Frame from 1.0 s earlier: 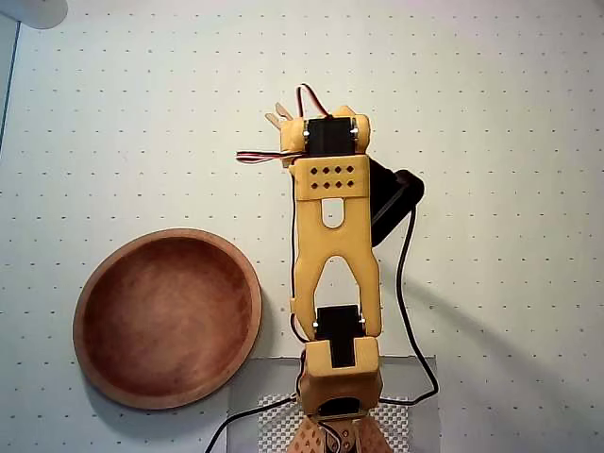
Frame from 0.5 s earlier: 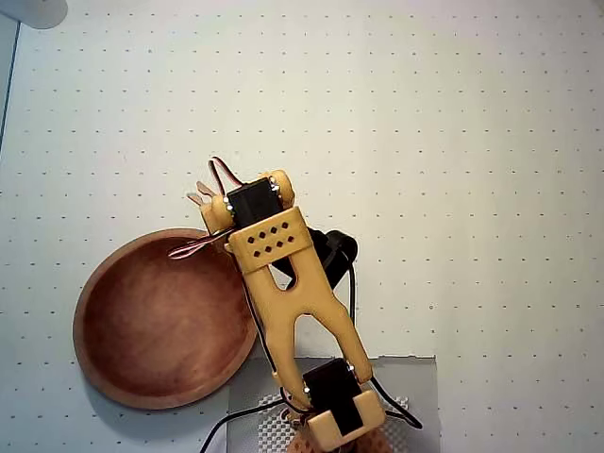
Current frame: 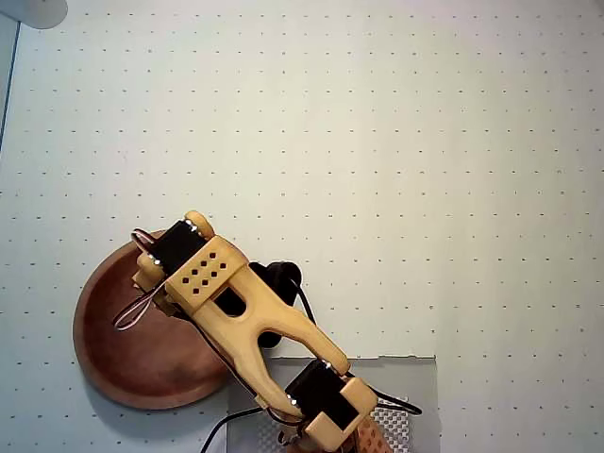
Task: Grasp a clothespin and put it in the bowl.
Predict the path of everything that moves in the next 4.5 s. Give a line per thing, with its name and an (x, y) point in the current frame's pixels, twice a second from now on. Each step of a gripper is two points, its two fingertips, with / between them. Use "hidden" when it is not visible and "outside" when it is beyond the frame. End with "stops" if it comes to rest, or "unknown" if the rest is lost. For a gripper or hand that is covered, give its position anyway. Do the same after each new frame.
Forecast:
gripper: (216, 299)/(210, 310) (219, 322)/(214, 334) (230, 329)/(224, 340) (231, 327)/(221, 347) (279, 199)/(279, 199) (379, 124)/(379, 124) (358, 186)/(358, 186) (336, 216)/(336, 216) (334, 261)/(334, 261) (334, 264)/(334, 264)

